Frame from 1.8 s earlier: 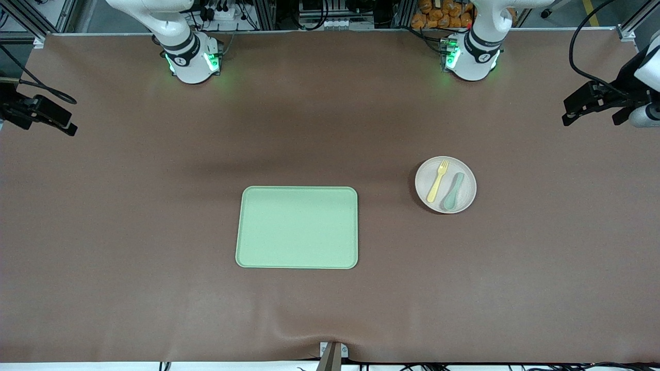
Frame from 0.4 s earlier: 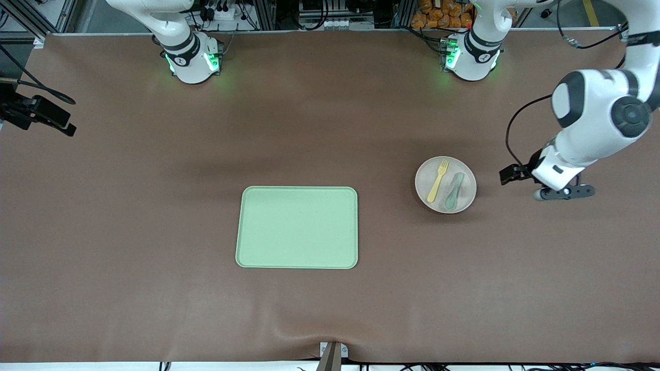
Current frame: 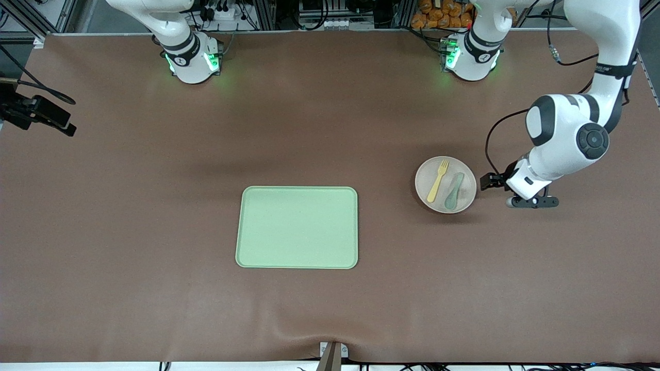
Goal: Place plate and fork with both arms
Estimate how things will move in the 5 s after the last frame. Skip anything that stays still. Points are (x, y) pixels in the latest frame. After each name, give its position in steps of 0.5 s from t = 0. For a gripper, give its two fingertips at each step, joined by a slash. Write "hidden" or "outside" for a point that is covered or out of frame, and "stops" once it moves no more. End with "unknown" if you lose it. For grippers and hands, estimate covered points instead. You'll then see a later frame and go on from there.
round beige plate: (445, 184) (445, 184) (445, 184) (445, 184) (445, 184) (443, 187) (438, 194) (424, 201) (385, 211) (339, 222) (321, 229)
yellow fork: (437, 180) (437, 180) (437, 180) (437, 180) (437, 180) (436, 183) (431, 190) (415, 197) (377, 206) (333, 219) (316, 226)
pale green spoon: (454, 192) (454, 192) (454, 192) (454, 192) (454, 192) (453, 194) (448, 201) (435, 209) (396, 218) (352, 228) (333, 232)
robot's left gripper: (481, 188)/(503, 188) (473, 188)/(487, 189) (469, 188)/(480, 190) (469, 189)/(476, 191) (469, 190)/(474, 191) (469, 193)/(470, 193) (466, 199)/(467, 199) (454, 205)/(455, 206) (414, 212)/(415, 212) (367, 225)/(368, 225) (346, 223)/(347, 223)

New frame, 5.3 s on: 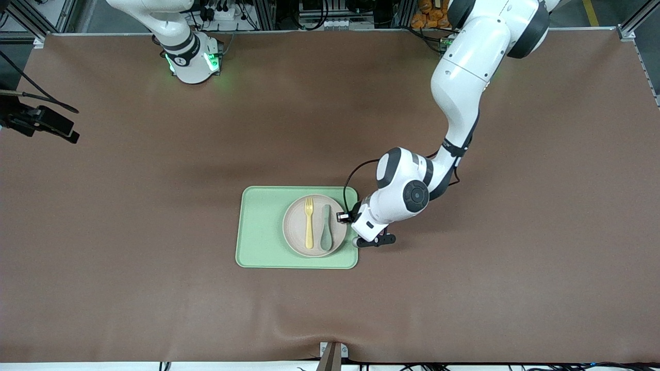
robot's left gripper: (341, 220)/(342, 220) (339, 223)/(342, 223) (328, 230)/(350, 227) (374, 226)/(403, 220) (470, 197)/(504, 188) (530, 161)/(568, 151) (544, 144)/(584, 139) (544, 142)/(586, 137) (542, 141)/(583, 136) (539, 140)/(581, 136) (528, 144)/(569, 140)
robot's right gripper: (35, 133)/(76, 140) (67, 158)/(105, 163) (108, 168)/(144, 170) (171, 195)/(205, 193) (242, 215)/(274, 215) (273, 225)/(301, 225) (288, 228)/(310, 227) (295, 226)/(312, 225) (299, 223)/(314, 223) (302, 224)/(310, 223) (300, 226)/(304, 226)

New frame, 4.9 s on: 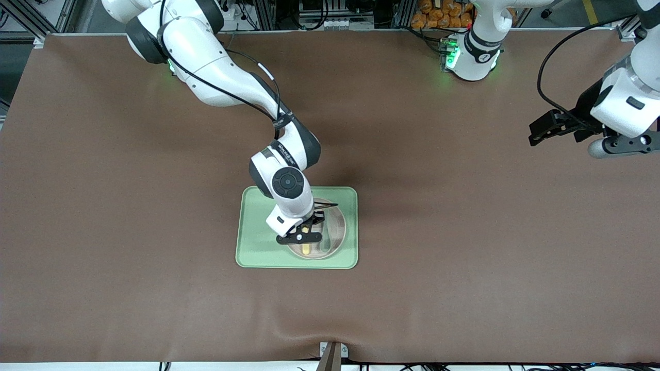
yellow fork: (306, 228) (280, 236) (258, 241) (261, 234) stops
robot's right gripper: (303, 226)/(307, 225) (279, 234)/(283, 234) (254, 238)/(258, 238) (261, 229)/(265, 229) (241, 226)/(260, 227) (182, 213)/(215, 217) (144, 197)/(180, 201) (76, 154)/(118, 159) (61, 128)/(103, 134) (46, 130)/(88, 131) (28, 124)/(72, 124)

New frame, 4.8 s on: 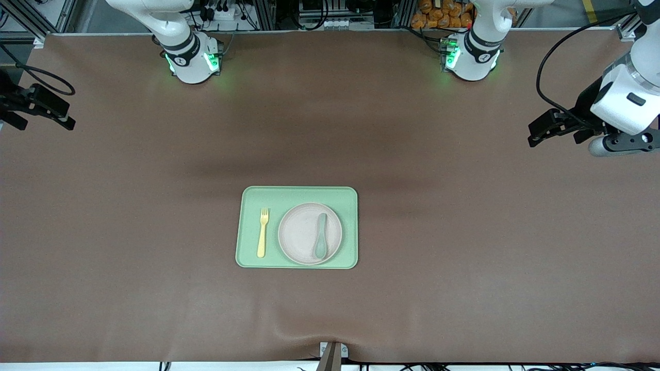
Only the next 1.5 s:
robot's left gripper: (531, 144)/(573, 140) (531, 144)/(573, 140) (533, 144)/(574, 140) (547, 134)/(592, 131)

